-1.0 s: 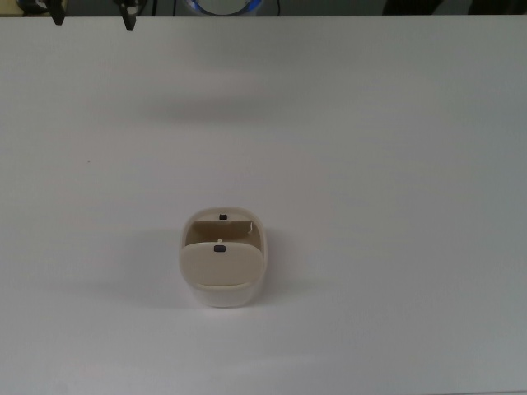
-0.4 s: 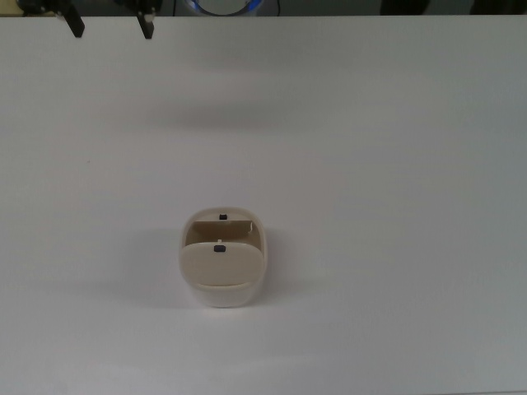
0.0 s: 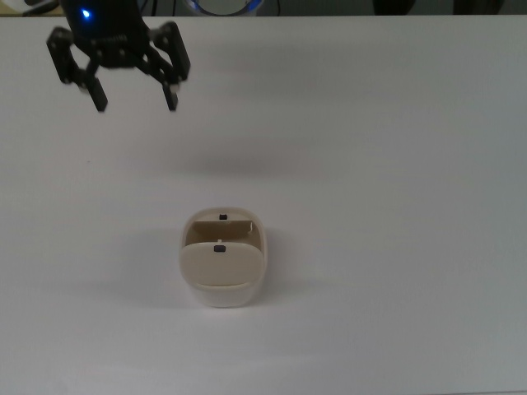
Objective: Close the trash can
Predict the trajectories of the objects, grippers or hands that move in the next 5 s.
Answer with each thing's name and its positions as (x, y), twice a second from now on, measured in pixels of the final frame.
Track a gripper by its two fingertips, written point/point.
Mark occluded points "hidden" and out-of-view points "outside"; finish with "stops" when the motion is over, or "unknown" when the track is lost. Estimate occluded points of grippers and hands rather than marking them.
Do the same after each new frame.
beige trash can lid: (222, 264) (222, 264) (222, 264) (222, 264) (222, 259) (223, 248) stops
gripper: (104, 107)/(169, 106) (134, 182)/(178, 181) (192, 230)/(197, 230) (204, 256)/(205, 256) (212, 262)/(213, 262) (218, 238)/(218, 238) (222, 235)/(222, 235) (223, 235)/(224, 235) (224, 234)/(226, 234) (181, 168)/(213, 166) (119, 70)/(183, 72)

